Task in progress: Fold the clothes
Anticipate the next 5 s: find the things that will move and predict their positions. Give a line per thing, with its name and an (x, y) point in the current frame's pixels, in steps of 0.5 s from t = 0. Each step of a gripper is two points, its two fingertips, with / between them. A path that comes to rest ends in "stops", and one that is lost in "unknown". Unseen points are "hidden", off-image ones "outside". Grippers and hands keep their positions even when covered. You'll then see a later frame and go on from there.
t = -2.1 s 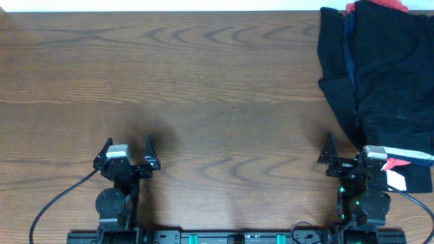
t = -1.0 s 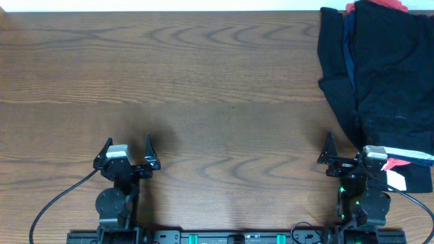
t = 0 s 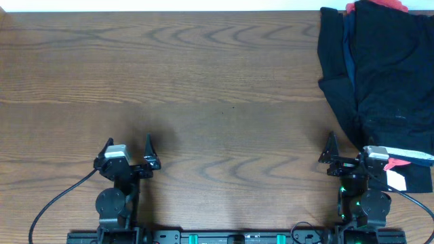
black shorts with light waistband: (403, 83) (403, 83) (403, 83) (403, 83) (403, 83) (403, 83) (403, 83) (403, 83) (403, 83) (385, 75) (307, 61)
robot's left gripper: (112, 142)/(149, 139) (123, 139)/(159, 139) (132, 106)/(168, 109) (138, 99)/(172, 100) (140, 100)/(174, 101) (140, 100)/(174, 101) (140, 103)/(174, 104) (137, 103)/(171, 104) (136, 102)/(170, 103) (112, 96)/(151, 95) (71, 118)/(112, 106)
robot's right gripper: (332, 132)/(369, 137) (326, 128)/(365, 124) (328, 101)/(368, 98) (318, 77)/(352, 78) (408, 90)/outside outside outside outside outside (373, 22)/(373, 22) (197, 50)/(197, 50)

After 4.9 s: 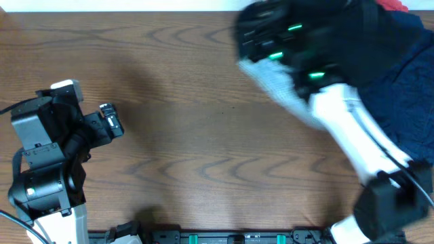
black shorts with light waistband: (325, 54) (232, 89) (224, 91) (219, 92) (218, 92) (218, 92) (218, 92) (218, 92) (220, 91) (227, 87) (229, 87)
robot's left gripper: (73, 115)/(115, 105) (70, 118)/(111, 106) (71, 115)/(111, 103) (99, 116)/(129, 106) (131, 117)/(152, 109) (141, 112)/(146, 110) (145, 115)/(146, 114) (139, 104)/(141, 104) (137, 105)/(141, 103) (132, 93)/(140, 91) (134, 67)/(144, 64)
robot's right gripper: (225, 32)/(225, 32) (162, 95)/(162, 95) (149, 126)/(167, 109) (224, 98)/(252, 87) (243, 91)/(269, 82) (255, 103)/(255, 103) (252, 105)/(252, 105) (250, 123)/(250, 123) (251, 125)/(251, 125) (279, 113)/(279, 113) (261, 99)/(288, 92)

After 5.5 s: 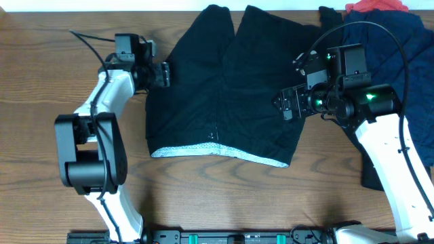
black shorts with light waistband: (231, 88) (231, 88) (231, 88) (228, 87) (202, 103) (194, 108) (194, 108) (199, 102) (231, 93) stops
robot's left gripper: (150, 76)/(171, 74) (149, 79)/(171, 79) (157, 79)/(173, 80) (164, 83)/(164, 83) (129, 121)/(129, 120) (134, 136)/(138, 134) (108, 145)/(133, 128) (98, 133)/(126, 114) (96, 127)/(125, 108) (117, 99)/(147, 87) (144, 103)/(171, 95)
robot's right gripper: (273, 101)/(304, 92) (274, 100)/(305, 91) (274, 101)/(305, 92) (274, 102)/(305, 93) (266, 105)/(295, 98) (242, 115)/(264, 109) (252, 117)/(254, 116) (266, 92)/(266, 92) (301, 66)/(301, 66) (280, 57)/(309, 54) (272, 63)/(301, 62)

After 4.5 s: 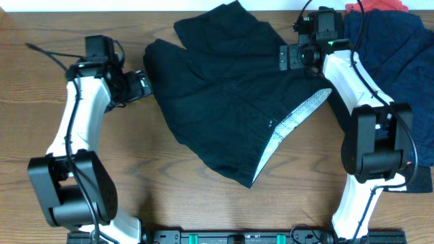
black shorts with light waistband: (234, 93) (234, 93) (232, 95) (226, 100) (222, 102) (223, 100) (226, 97) (237, 94) (241, 94) stops
robot's left gripper: (117, 99)/(147, 87) (144, 103)/(171, 95) (161, 100)/(162, 99) (150, 118)/(151, 118) (127, 122)/(130, 120) (118, 117)/(134, 108) (117, 105)/(132, 97) (124, 97)/(142, 89) (138, 102)/(156, 97) (152, 101)/(169, 98) (159, 115)/(160, 115)
robot's right gripper: (280, 57)/(309, 54) (272, 63)/(301, 62) (270, 64)/(300, 63) (265, 66)/(294, 65) (255, 87)/(283, 85) (267, 95)/(294, 94) (273, 84)/(300, 85) (294, 71)/(322, 75) (269, 55)/(298, 54) (256, 60)/(285, 57) (254, 62)/(282, 59)

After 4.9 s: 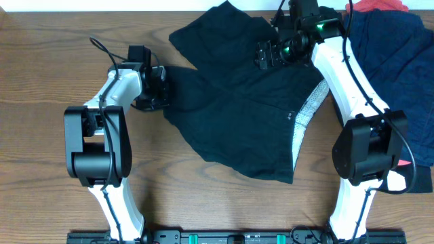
black shorts with light waistband: (243, 94) (227, 106) (221, 113) (216, 120) (210, 122) stops
robot's left gripper: (164, 107)/(165, 107) (144, 136)/(145, 136) (145, 159)/(146, 159) (140, 159)/(143, 157) (125, 128)/(156, 116) (142, 92)/(169, 85) (141, 71)/(168, 71) (146, 73)/(171, 74) (143, 74)/(168, 75) (123, 73)/(149, 72) (97, 85)/(123, 79)
robot's right gripper: (255, 61)/(283, 58) (242, 69)/(270, 65) (242, 69)/(271, 65) (244, 67)/(273, 62) (246, 69)/(274, 66) (246, 75)/(274, 72) (249, 94)/(249, 94) (245, 104)/(245, 104) stops

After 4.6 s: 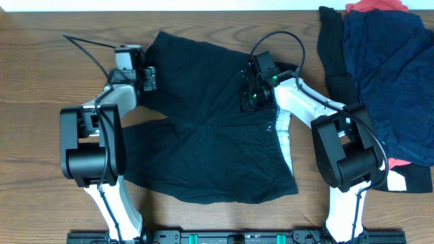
black shorts with light waistband: (210, 122) (209, 122) (207, 122) (210, 121) (213, 121) (213, 121) (213, 121) (215, 117) (225, 109) (246, 108) (249, 107)
robot's left gripper: (115, 75)/(141, 73) (93, 91)/(118, 82) (78, 86)/(107, 72) (96, 98)/(123, 85) (98, 100)/(125, 87) stops
robot's right gripper: (244, 105)/(244, 105) (243, 105)/(243, 105) (256, 80)/(256, 80) (252, 79)/(276, 77) (263, 85)/(291, 87) (275, 110)/(286, 112) (271, 122)/(283, 124) (281, 120)/(281, 120) (286, 95)/(286, 95) (319, 94)/(320, 95) (306, 89)/(311, 90)

